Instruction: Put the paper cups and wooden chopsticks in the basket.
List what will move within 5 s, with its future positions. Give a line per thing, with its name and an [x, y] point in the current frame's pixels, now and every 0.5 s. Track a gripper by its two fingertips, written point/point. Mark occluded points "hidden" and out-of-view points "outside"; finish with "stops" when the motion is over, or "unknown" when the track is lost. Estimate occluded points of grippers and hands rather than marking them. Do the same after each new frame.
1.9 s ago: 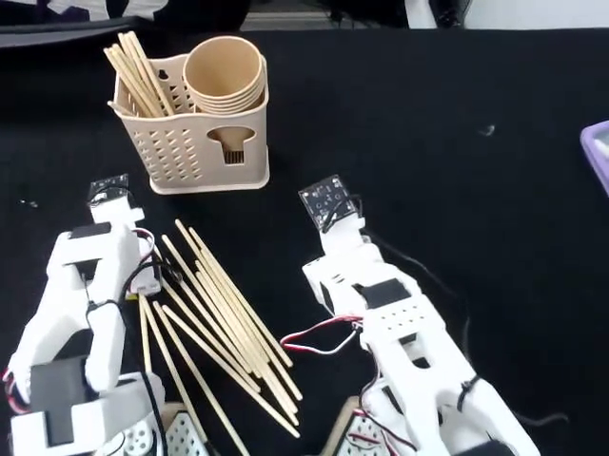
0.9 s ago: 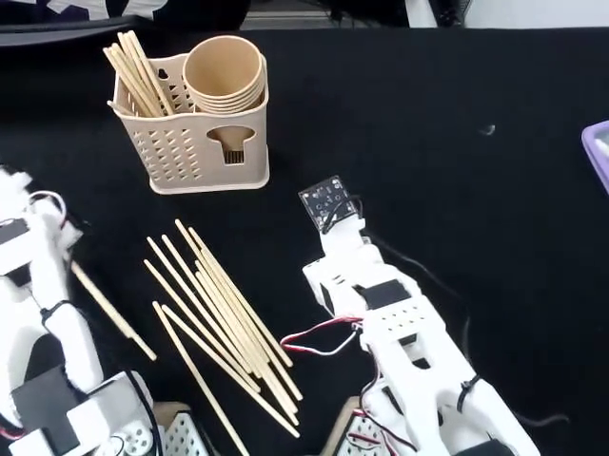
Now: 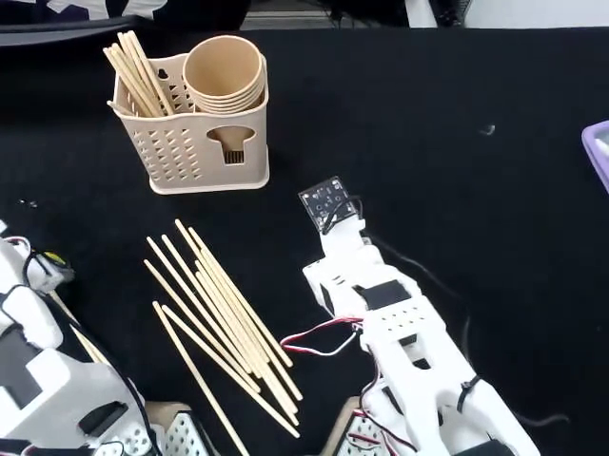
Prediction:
wooden chopstick: [78, 332] [78, 332] [72, 333] [67, 332] [55, 318] [20, 243] [54, 125] [99, 55] [140, 72] [152, 95] [152, 95]
wooden chopstick: [65, 312] [67, 312] [61, 313] [56, 313] [45, 299] [12, 226] [45, 113] [90, 46] [136, 68] [149, 98] [149, 98]
left gripper: [36, 296]/[72, 276] [47, 292]/[66, 282] [45, 287]/[58, 280] [39, 284]/[51, 277] [29, 271]/[40, 266] [5, 206]/[15, 200] [30, 95]/[41, 89] [70, 25]/[81, 20] [101, 16]/[124, 11] [65, 19]/[99, 7] [40, 198]/[65, 190]
right gripper: [329, 277]/[344, 269] [329, 277]/[344, 269] [329, 277]/[344, 269] [329, 277]/[344, 269] [329, 277]/[344, 269] [329, 277]/[344, 269] [329, 277]/[344, 269] [329, 277]/[344, 269] [329, 277]/[344, 269] [329, 277]/[344, 269] [275, 321]/[290, 306]

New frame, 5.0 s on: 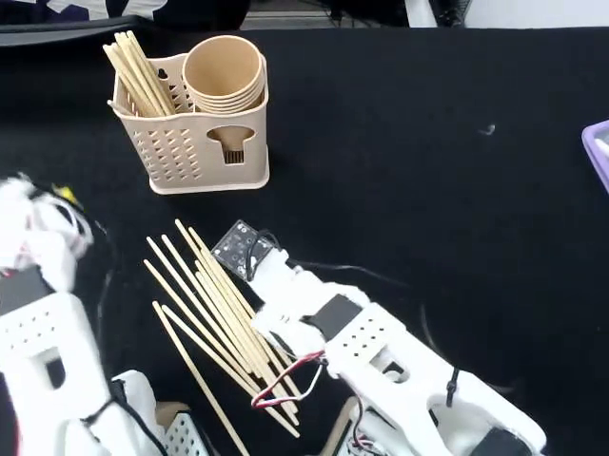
wooden chopstick: [241, 296] [241, 296] [247, 295] [249, 295] [248, 295] [248, 295] [257, 293] [253, 250] [209, 92] [161, 43] [138, 64]
wooden chopstick: [251, 324] [251, 324] [258, 321] [259, 322] [257, 324] [260, 321] [271, 311] [268, 268] [218, 111] [170, 59] [150, 64]
left gripper: [40, 198]/[65, 190] [88, 232]/[107, 225] [106, 237]/[124, 231] [113, 238]/[131, 232] stops
right gripper: [275, 321]/[290, 306] [243, 312]/[260, 295] [243, 305]/[262, 290] [242, 304]/[260, 289] [238, 307]/[257, 292] [243, 301]/[253, 293] [248, 293]/[256, 285] [249, 256]/[258, 247] [201, 92]/[214, 85] [146, 23]/[160, 20] [114, 0]/[137, 0]

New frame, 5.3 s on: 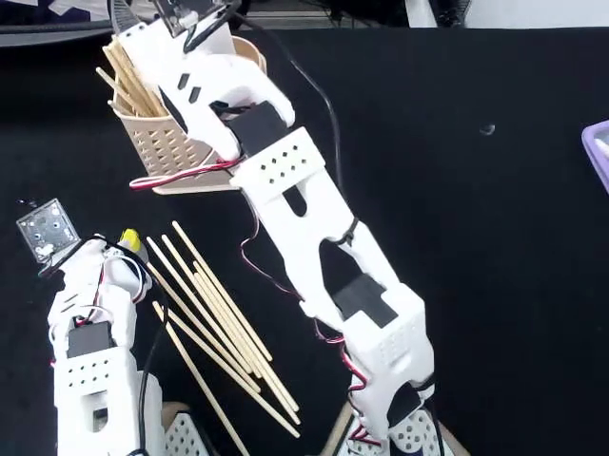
wooden chopstick: [222, 291] [222, 291] [222, 291] [222, 291] [218, 294] [223, 291] [232, 284] [229, 267] [237, 227] [159, 88] [123, 35]
wooden chopstick: [246, 336] [246, 336] [246, 336] [246, 336] [246, 336] [248, 339] [257, 334] [271, 307] [282, 273] [190, 127] [143, 67]
left gripper: [113, 238]/[131, 233] [112, 238]/[130, 233] [111, 238]/[129, 233] [110, 238]/[128, 233] [103, 240]/[121, 234] [99, 240]/[117, 235] stops
right gripper: [113, 0]/[150, 0] [148, 75]/[181, 70] [182, 151]/[211, 139] [217, 226]/[242, 209] [219, 281]/[242, 264] [225, 314]/[244, 298] [233, 309]/[246, 296] [237, 283]/[246, 274] [243, 241]/[252, 233] [162, 103]/[176, 90] [107, 28]/[123, 16]

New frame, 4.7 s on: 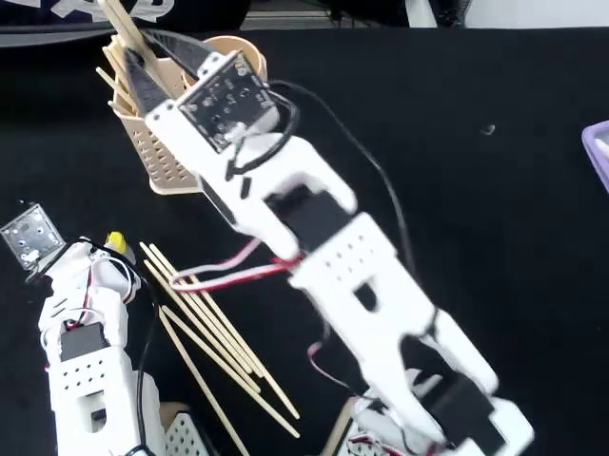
wooden chopstick: [133, 38] [116, 33] [130, 78] [140, 105] [142, 105] stops
wooden chopstick: [156, 74] [135, 63] [141, 86] [145, 101] stops
wooden chopstick: [207, 311] [207, 311] [207, 311] [207, 311] [207, 311] [207, 311] [214, 302] [225, 288] [237, 274] [225, 183] [165, 39]
wooden chopstick: [244, 345] [244, 345] [244, 345] [244, 345] [244, 345] [244, 345] [251, 335] [264, 320] [277, 304] [260, 220] [186, 81]
left gripper: [98, 240]/[116, 235] [98, 240]/[116, 235] [98, 240]/[116, 235] [96, 241]/[113, 236] [89, 244]/[107, 238] [83, 247]/[101, 240] [81, 248]/[98, 241] [81, 248]/[98, 241] [81, 248]/[98, 241] [80, 247]/[98, 240] [79, 244]/[96, 237]
right gripper: [128, 46]/[144, 31] [93, 17]/[108, 6] [113, 54]/[139, 38] [139, 114]/[169, 95] [174, 208]/[198, 189] [208, 302]/[228, 283] [230, 329]/[246, 313] [243, 313]/[256, 299] [256, 296]/[265, 286] [240, 205]/[250, 197] [155, 40]/[171, 34]

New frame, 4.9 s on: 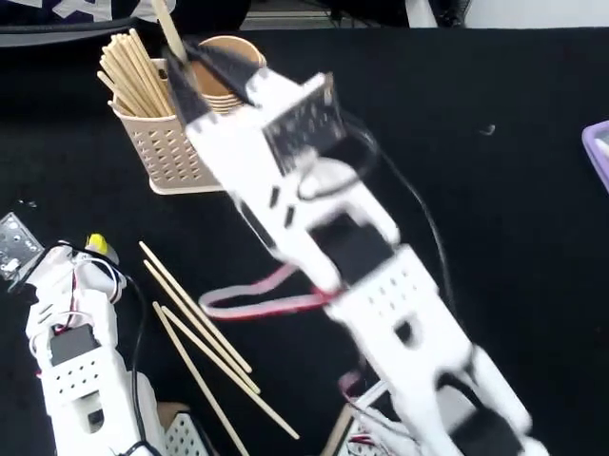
wooden chopstick: [175, 43] [126, 24] [152, 84] [156, 85] [160, 87] stops
wooden chopstick: [196, 87] [145, 55] [151, 93] stops
wooden chopstick: [196, 307] [196, 307] [196, 307] [196, 307] [196, 307] [196, 307] [196, 307] [196, 307] [196, 308] [197, 309] [205, 295]
wooden chopstick: [202, 326] [202, 326] [202, 326] [202, 326] [202, 326] [202, 326] [202, 326] [202, 326] [201, 327] [199, 327] [205, 311]
left gripper: [79, 244]/[96, 237] [79, 244]/[96, 237] [79, 244]/[96, 237] [79, 244]/[96, 237] [79, 244]/[96, 237] [71, 248]/[88, 240] [51, 256]/[67, 247] [32, 265]/[47, 255] stops
right gripper: [168, 49]/[185, 43] [101, 0]/[115, 0] [103, 24]/[138, 9] [154, 96]/[185, 80] [205, 168]/[232, 151] [230, 231]/[254, 213] [218, 280]/[239, 262] [205, 330]/[224, 311] [201, 339]/[217, 323] [201, 337]/[214, 323] [212, 319]/[220, 307]

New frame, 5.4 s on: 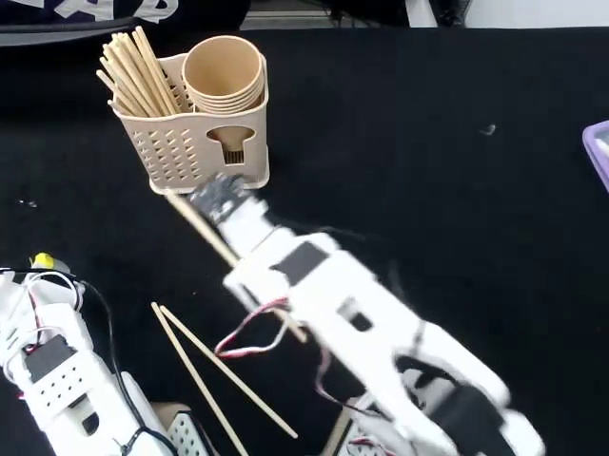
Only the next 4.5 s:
wooden chopstick: [227, 254] [171, 74] [140, 53] [122, 53] [140, 78] [151, 96] stops
wooden chopstick: [237, 269] [179, 89] [146, 65] [129, 64] [141, 86] [148, 100] stops
left gripper: [28, 267]/[43, 256] [57, 250]/[74, 242] [71, 245]/[88, 238] [77, 243]/[94, 237] [77, 243]/[94, 237] [60, 251]/[77, 243] [25, 269]/[41, 258] [11, 278]/[26, 267] stops
right gripper: [236, 272]/[245, 262] [193, 136]/[209, 128] [140, 72]/[155, 64] [120, 60]/[139, 46] [156, 106]/[182, 89] [187, 195]/[211, 176] [198, 317]/[215, 294] [194, 372]/[209, 347] [187, 370]/[204, 344] [186, 382]/[205, 356]

